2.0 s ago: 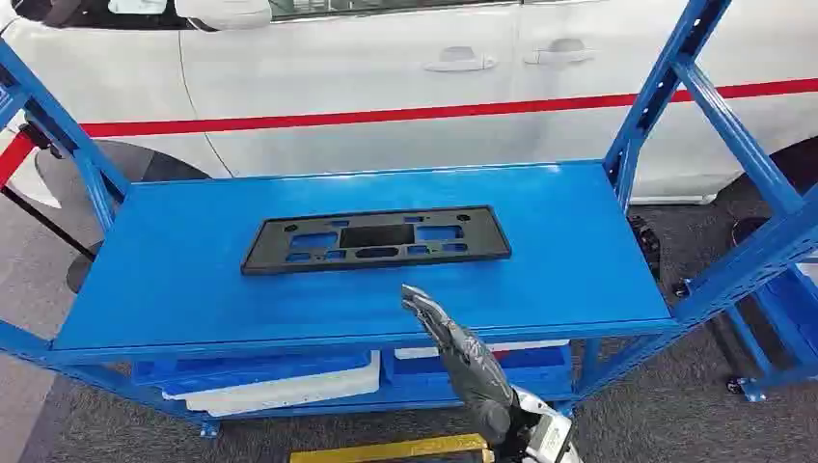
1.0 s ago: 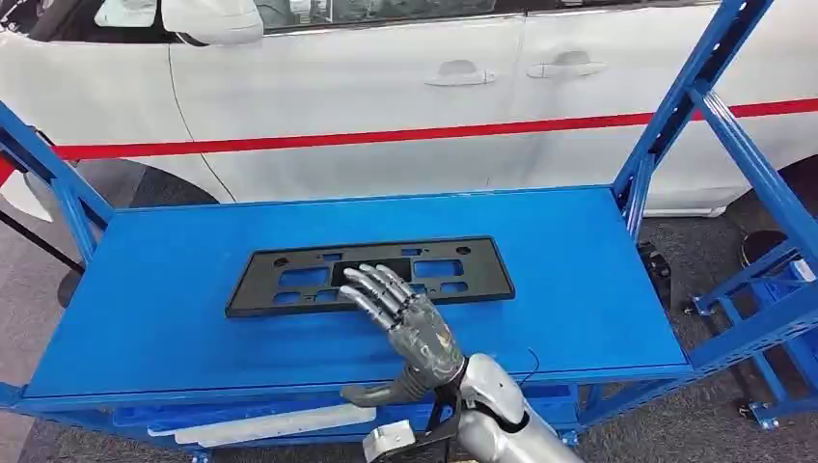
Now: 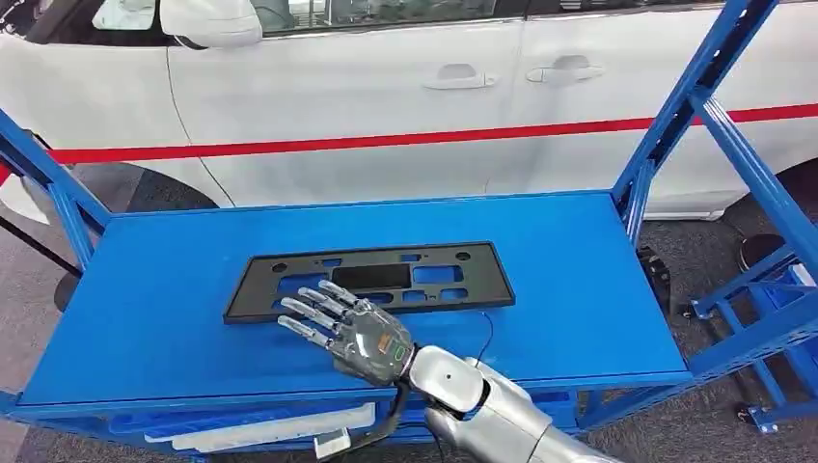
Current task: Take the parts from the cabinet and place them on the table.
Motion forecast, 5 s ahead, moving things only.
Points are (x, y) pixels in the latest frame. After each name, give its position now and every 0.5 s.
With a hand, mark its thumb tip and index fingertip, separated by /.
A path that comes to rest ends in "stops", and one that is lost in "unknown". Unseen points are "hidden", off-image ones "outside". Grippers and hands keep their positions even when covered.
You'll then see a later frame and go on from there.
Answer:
black license plate holder: (371, 281) (385, 281) (378, 278) (396, 265) (414, 252) (365, 233) (428, 210) (469, 206) (498, 215) (507, 229) (499, 244)
right robot hand: (336, 367)/(279, 320) (319, 338)/(271, 306) (342, 306)/(316, 266) (377, 293)/(359, 260) (412, 280)/(401, 254) (402, 279)/(384, 239) (427, 281)/(444, 246) (434, 321)/(465, 278) (429, 368)/(475, 321) (426, 394)/(478, 347) (428, 406)/(476, 358)

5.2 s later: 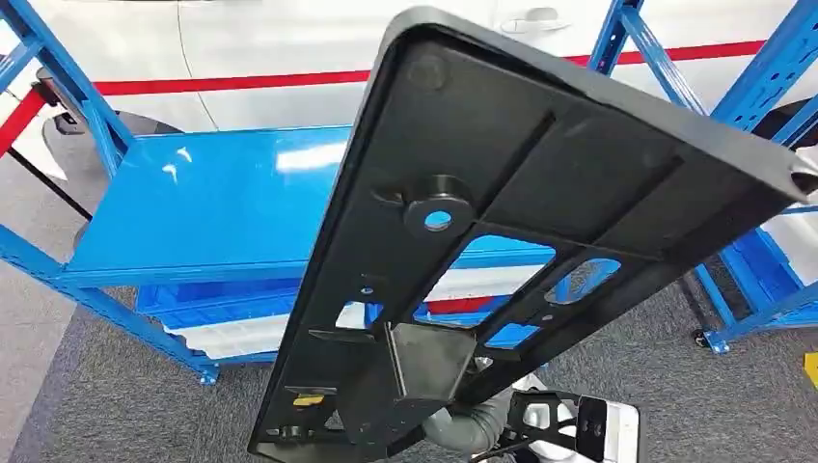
black license plate holder: (496, 249) (506, 241) (516, 232) (538, 251) (579, 271) (593, 306) (597, 319) (601, 326) (578, 315) (532, 303) (496, 274)
right robot hand: (428, 411)/(476, 362) (438, 404)/(486, 353) (448, 397)/(496, 345) (467, 414)/(514, 352) (488, 428)/(531, 352) (497, 457)/(536, 395) (498, 461)/(540, 420) (498, 461)/(543, 437) (479, 461)/(528, 424) (451, 458)/(491, 395) (428, 416)/(446, 337)

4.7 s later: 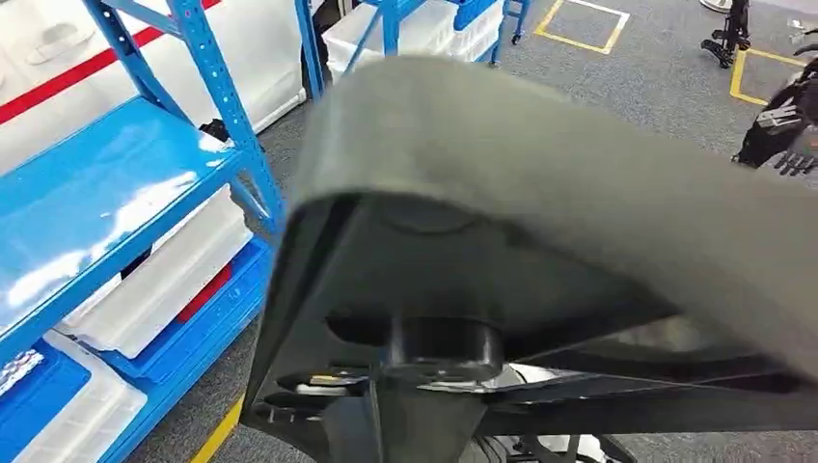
black license plate holder: (511, 301) (486, 256) (501, 237) (530, 230) (530, 218) (523, 217) (506, 231) (486, 247) (486, 244) (498, 224) (515, 224)
right robot hand: (441, 454)/(473, 381) (419, 390)/(428, 308) (433, 366)/(454, 290) (455, 365)/(482, 295) (456, 358)/(482, 289) (452, 358)/(476, 288) (440, 366)/(463, 294) (429, 376)/(446, 303) (427, 377)/(445, 302) (433, 366)/(458, 292) (444, 363)/(471, 291)

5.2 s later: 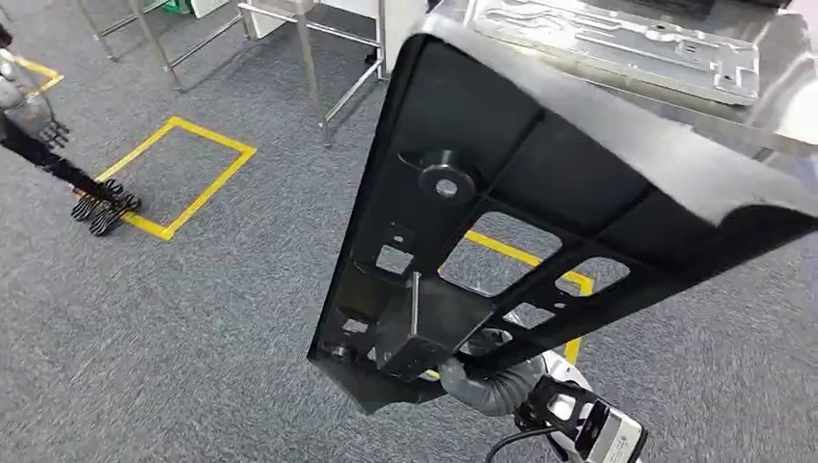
black license plate holder: (521, 224) (529, 217) (532, 217) (535, 219) (538, 225) (542, 225) (546, 226) (550, 226) (549, 224) (547, 225) (543, 233)
right robot hand: (449, 362)/(477, 290) (452, 358)/(482, 288) (454, 355)/(483, 286) (456, 356)/(485, 288) (458, 363)/(486, 292) (460, 365)/(488, 290) (461, 365)/(488, 290) (463, 367)/(488, 290) (464, 367)/(490, 291) (465, 368)/(493, 294) (464, 371)/(493, 298)

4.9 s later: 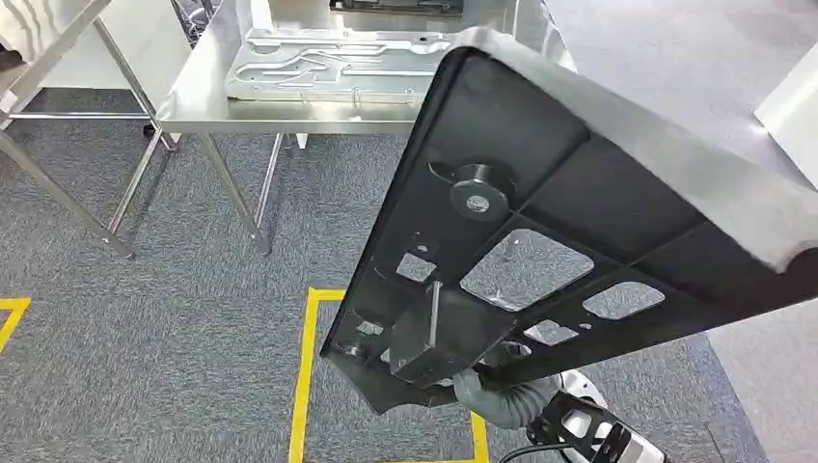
black license plate holder: (542, 235) (546, 223) (550, 214) (560, 208) (580, 202) (594, 201) (603, 228) (606, 209) (608, 191) (611, 173) (535, 196)
right robot hand: (464, 373)/(492, 299) (467, 363)/(496, 293) (469, 358)/(500, 289) (473, 354)/(507, 287) (488, 348)/(527, 285) (495, 345)/(537, 285) (500, 375)/(550, 315) (508, 342)/(554, 291) (516, 310)/(558, 267) (524, 278)/(562, 243) (483, 268)/(502, 239)

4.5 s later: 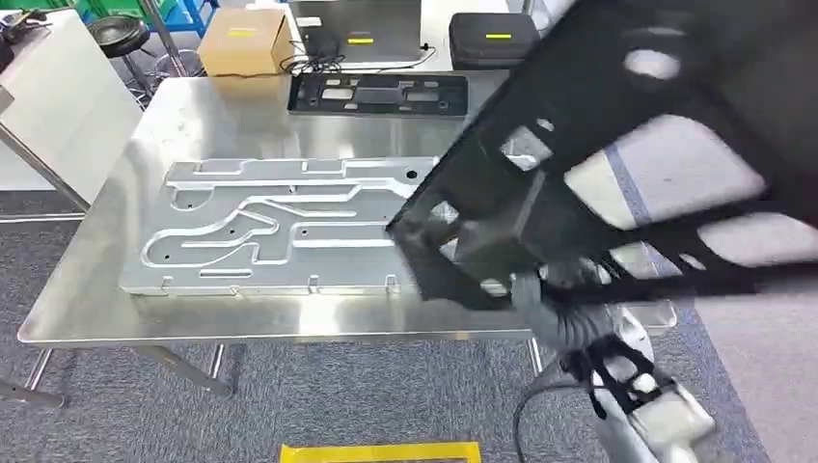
black license plate holder: (611, 173) (535, 196) (459, 220) (414, 233) (416, 230) (419, 227) (425, 226) (431, 225) (418, 201) (406, 171) (400, 144)
right robot hand: (524, 278)/(562, 243) (483, 268)/(502, 239) (441, 259)/(442, 235) (409, 255)/(399, 225) (388, 261)/(380, 204) (397, 272)/(397, 197) (522, 310)/(564, 244) (647, 347)/(730, 291) (683, 376)/(758, 333) outside outside

